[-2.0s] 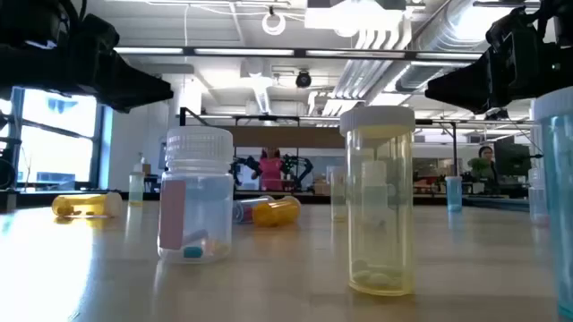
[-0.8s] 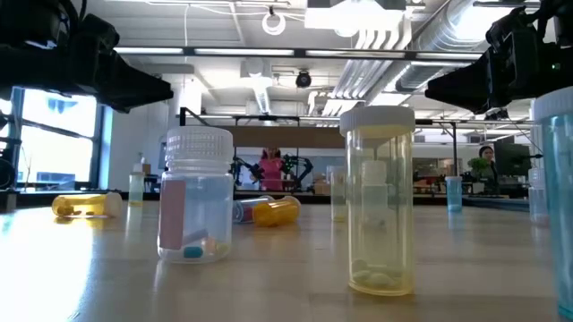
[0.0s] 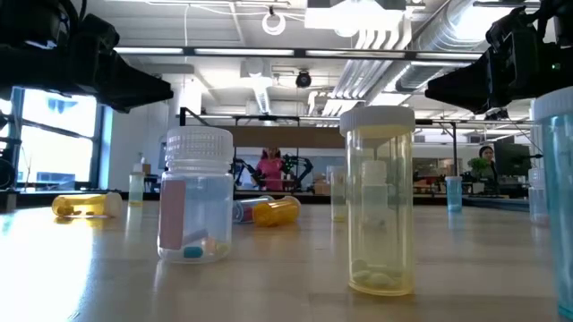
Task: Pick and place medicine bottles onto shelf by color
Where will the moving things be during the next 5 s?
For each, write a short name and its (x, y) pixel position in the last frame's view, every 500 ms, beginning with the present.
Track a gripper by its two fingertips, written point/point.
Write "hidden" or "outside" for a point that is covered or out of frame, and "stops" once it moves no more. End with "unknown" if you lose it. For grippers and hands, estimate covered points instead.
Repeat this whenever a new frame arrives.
robot's left gripper: (174, 94)/(171, 88) (174, 94)/(171, 88) (174, 94)/(171, 88) (169, 81)/(176, 78) (137, 94)/(149, 93) (131, 128)/(145, 126) (122, 154)/(138, 152) (121, 163)/(137, 163) (125, 173)/(142, 174) (127, 179)/(140, 181) (133, 178)/(141, 180)

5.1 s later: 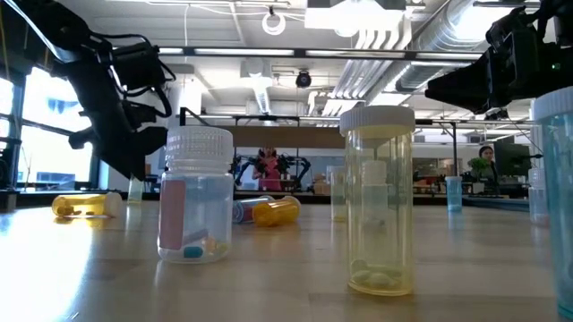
small pale yellow bottle: (136, 186) (158, 143) (181, 99) (204, 85) (224, 111) (228, 122) stops
robot's left gripper: (133, 177)/(141, 179) (148, 143)/(155, 143) (169, 86)/(177, 86) (209, 76)/(216, 75) (223, 106)/(229, 105) (225, 118)/(231, 118) (226, 121)/(232, 120) (224, 122)/(233, 122) (225, 112)/(235, 111) (225, 75)/(232, 70) (216, 75)/(220, 67)

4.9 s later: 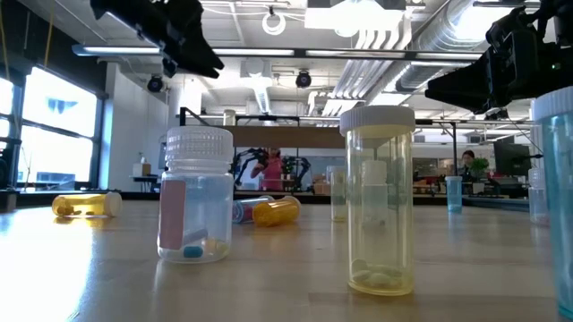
robot's left gripper: (219, 76)/(223, 68) (209, 85)/(208, 74) (203, 87)/(198, 73) (204, 86)/(199, 73) (206, 91)/(203, 80) stops
robot's right gripper: (427, 86)/(424, 94) (427, 86)/(424, 94) (427, 86)/(424, 94) (426, 86)/(424, 98) (430, 45)/(424, 64) (412, 34)/(407, 51) (391, 55)/(384, 72) (377, 86)/(366, 100) (369, 128)/(358, 137) (369, 139)/(359, 146) (371, 177)/(362, 179)

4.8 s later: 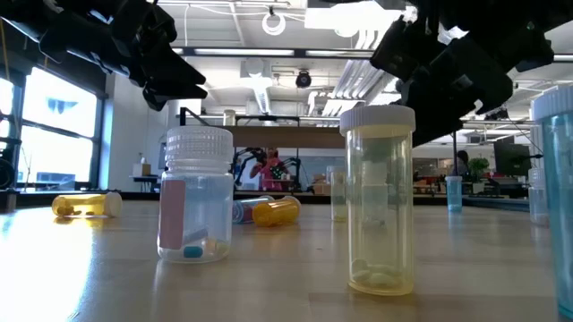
clear bottle with white cap: (374, 195) (374, 195) (371, 152) (367, 128) (363, 109) (359, 90) hidden hidden hidden hidden hidden
robot's left gripper: (207, 95)/(205, 83) (207, 95)/(205, 83) (207, 95)/(205, 83) (207, 95)/(205, 84) (205, 98)/(203, 88) (205, 99)/(202, 89) (204, 100)/(202, 90) (204, 100)/(202, 90) (204, 100)/(202, 90) (196, 113)/(193, 103) (185, 118)/(180, 107)
robot's right gripper: (369, 162)/(360, 166) (368, 172)/(362, 175) (366, 140)/(360, 148) (339, 61)/(339, 71) (348, 63)/(352, 68) (356, 72)/(361, 75) (350, 110)/(356, 112) (349, 118)/(356, 120) (344, 107)/(354, 110) (341, 91)/(349, 95) (352, 84)/(359, 89)

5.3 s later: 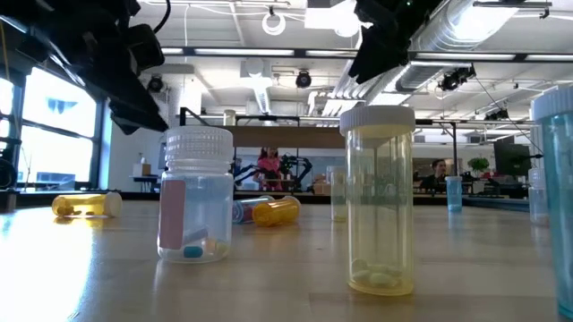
robot's left gripper: (163, 128)/(155, 113) (86, 100)/(49, 69) outside outside outside outside outside outside outside outside outside
robot's right gripper: (350, 77)/(357, 83) (348, 71)/(356, 78) (346, 68)/(354, 77) (340, 63)/(349, 72) stops

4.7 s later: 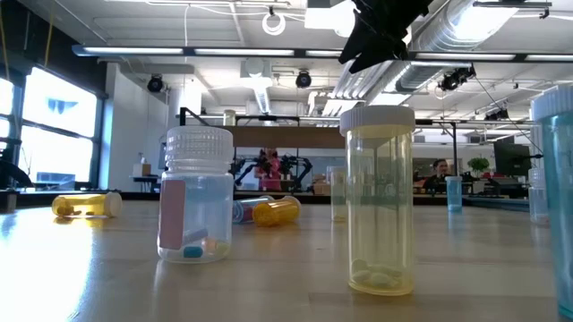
orange pill bottle: hidden hidden hidden (190, 75) (225, 68) (256, 67) (270, 95) (272, 109) (272, 119) stops
robot's left gripper: outside outside (62, 104)/(37, 97) (206, 66)/(201, 62) (230, 48)/(231, 47) (257, 64)/(259, 64) (270, 90)/(273, 89) (271, 111)/(274, 109) (268, 120)/(271, 118) stops
robot's right gripper: (340, 63)/(350, 73) (340, 63)/(350, 73) (341, 64)/(349, 72) (341, 64)/(349, 72) (340, 63)/(349, 72) (341, 65)/(350, 72) (347, 74)/(357, 80) (352, 80)/(362, 86) stops

